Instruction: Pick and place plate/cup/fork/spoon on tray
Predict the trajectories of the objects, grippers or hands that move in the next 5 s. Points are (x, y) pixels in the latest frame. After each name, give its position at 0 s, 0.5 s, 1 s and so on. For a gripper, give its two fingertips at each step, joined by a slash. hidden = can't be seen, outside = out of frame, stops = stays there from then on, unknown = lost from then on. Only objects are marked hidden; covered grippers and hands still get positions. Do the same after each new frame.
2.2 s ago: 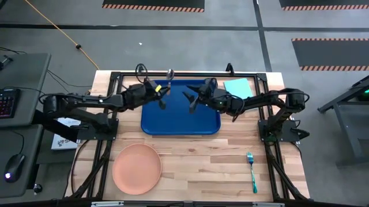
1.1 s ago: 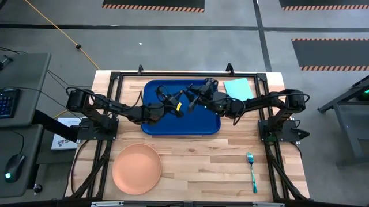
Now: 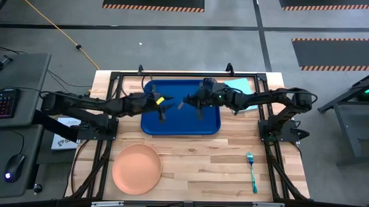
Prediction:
spoon with wooden handle: (185, 100) (184, 116) (185, 119) (184, 120) (183, 112) (177, 100) (167, 96) (155, 98) (154, 102) stops
robot's left gripper: (173, 98)/(175, 103) (180, 114)/(178, 118) (183, 125)/(181, 129) (182, 124)/(181, 126) (182, 117)/(181, 117) (174, 106)/(174, 106) (165, 100)/(165, 101) (156, 106)/(156, 106) (153, 110)/(153, 110) stops
robot's right gripper: (183, 101)/(183, 101) (184, 116)/(184, 115) (185, 119)/(185, 118) (185, 120)/(185, 120) (184, 117)/(183, 112) (185, 107)/(185, 99) (185, 103)/(187, 95) stops

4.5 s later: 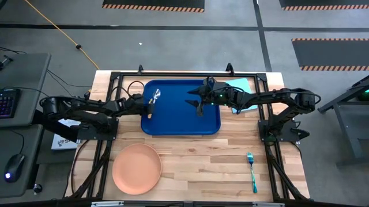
robot's left gripper: (152, 109)/(153, 109) (151, 108)/(153, 108) (151, 109)/(154, 109) (152, 110)/(156, 112) (153, 112)/(157, 114) (154, 96)/(156, 98) (157, 94)/(158, 99) (164, 93)/(165, 100) stops
robot's right gripper: (186, 101)/(188, 93) (186, 100)/(188, 93) (186, 100)/(188, 93) (186, 101)/(188, 93) (186, 101)/(188, 93) (186, 101)/(188, 93) (186, 101)/(188, 93) (193, 103)/(194, 95) (222, 116)/(224, 108) (242, 131)/(248, 126) (248, 150)/(255, 146)

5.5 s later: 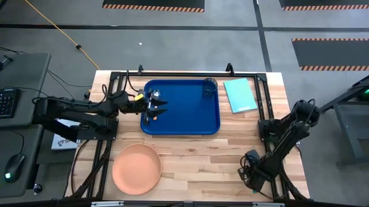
teal metallic fork: (252, 171) (252, 171) (252, 171) (252, 169) (245, 159) (222, 149) (200, 140) (187, 133) (186, 133) (183, 131) (176, 122)
robot's left gripper: (168, 103)/(168, 110) (168, 104)/(168, 110) (168, 104)/(168, 110) (168, 104)/(168, 110) (168, 104)/(168, 110) (168, 105)/(168, 111) (175, 122)/(172, 128) (187, 132)/(183, 137) (186, 140)/(181, 145) (185, 138)/(185, 139) (184, 127)/(184, 127)
robot's right gripper: (250, 171)/(257, 168) (249, 163)/(256, 161) (249, 162)/(253, 160) (247, 158)/(250, 157) (242, 155)/(244, 153) (218, 148)/(219, 145) (193, 138)/(192, 134) (188, 132)/(186, 128) (188, 133)/(187, 128) (187, 132)/(186, 128) (189, 125)/(190, 115)

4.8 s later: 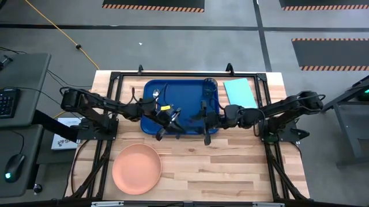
teal metallic fork: (180, 128) (171, 115) (170, 108) (173, 105) (178, 107) (178, 108) (185, 106) (187, 114) (184, 119) (185, 123) (185, 126)
robot's left gripper: (186, 132)/(186, 132) (177, 118)/(177, 118) (171, 105)/(171, 105) (175, 105)/(175, 105) (180, 113)/(180, 113) (180, 113)/(180, 113) (180, 111)/(180, 113) (180, 122)/(180, 126) (180, 130)/(179, 131) (184, 128)/(182, 127) (184, 136)/(183, 134)
robot's right gripper: (186, 128)/(186, 121) (194, 117)/(196, 107) (194, 111)/(197, 102) (184, 107)/(188, 100) (179, 98)/(183, 93) (181, 96)/(182, 94) (184, 98)/(184, 97) (185, 106)/(185, 106) (183, 108)/(183, 108) (183, 112)/(183, 112) (183, 112)/(183, 112)

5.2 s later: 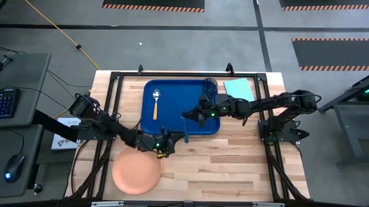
teal metallic fork: (185, 128) (185, 129) (185, 130) (183, 128) (180, 125) (175, 123) (171, 115) (169, 106) (169, 102) (168, 100) (167, 99)
robot's left gripper: (185, 135)/(184, 133) (186, 139)/(186, 137) (187, 136)/(187, 136) (186, 135)/(186, 135) (184, 132)/(184, 132) (178, 132)/(178, 132) (174, 120)/(174, 120) (173, 109)/(173, 109) (171, 103)/(171, 103) stops
robot's right gripper: (183, 115)/(183, 115) (183, 117)/(183, 117) (183, 117)/(183, 117) (183, 116)/(183, 115) (187, 117)/(188, 112) (193, 114)/(195, 109) stops

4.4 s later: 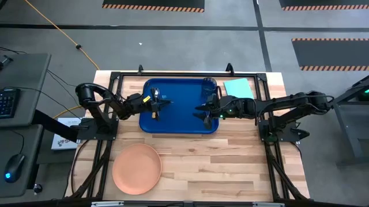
robot's left gripper: (171, 102)/(171, 102) (172, 105)/(172, 105) (168, 100)/(168, 100) (170, 103)/(170, 103) (169, 104)/(169, 105) (169, 104)/(169, 105) (169, 105)/(169, 107) (168, 106)/(168, 110) (167, 106)/(167, 111) (169, 99)/(169, 101) (167, 92)/(167, 92)

